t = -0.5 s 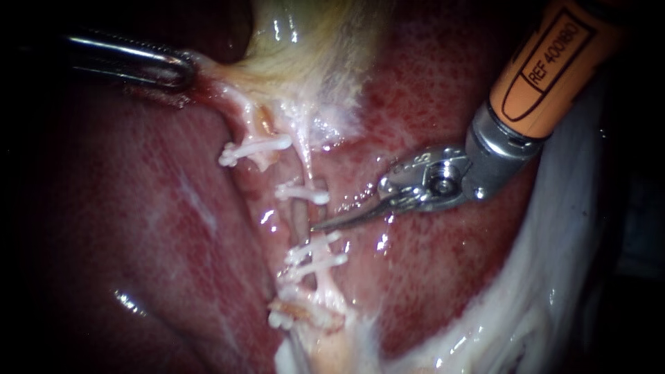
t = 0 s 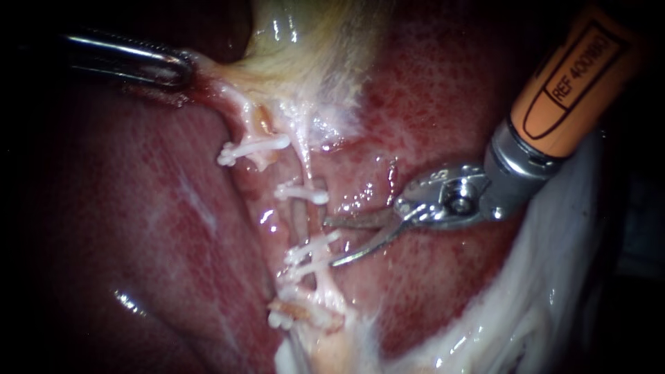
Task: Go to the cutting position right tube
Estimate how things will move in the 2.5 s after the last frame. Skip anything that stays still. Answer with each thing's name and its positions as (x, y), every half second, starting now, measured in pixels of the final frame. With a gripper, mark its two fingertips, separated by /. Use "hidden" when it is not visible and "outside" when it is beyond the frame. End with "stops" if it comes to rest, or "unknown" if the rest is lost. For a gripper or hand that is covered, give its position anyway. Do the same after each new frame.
thin pale tube with white clips: (314, 218) (314, 218) (314, 218) (310, 219) (305, 221) (300, 222)
right gripper: (324, 222)/(332, 264) (325, 214)/(329, 253) (299, 212)/(304, 248) (274, 216)/(284, 251) (253, 221)/(265, 255) (231, 225)/(247, 260)

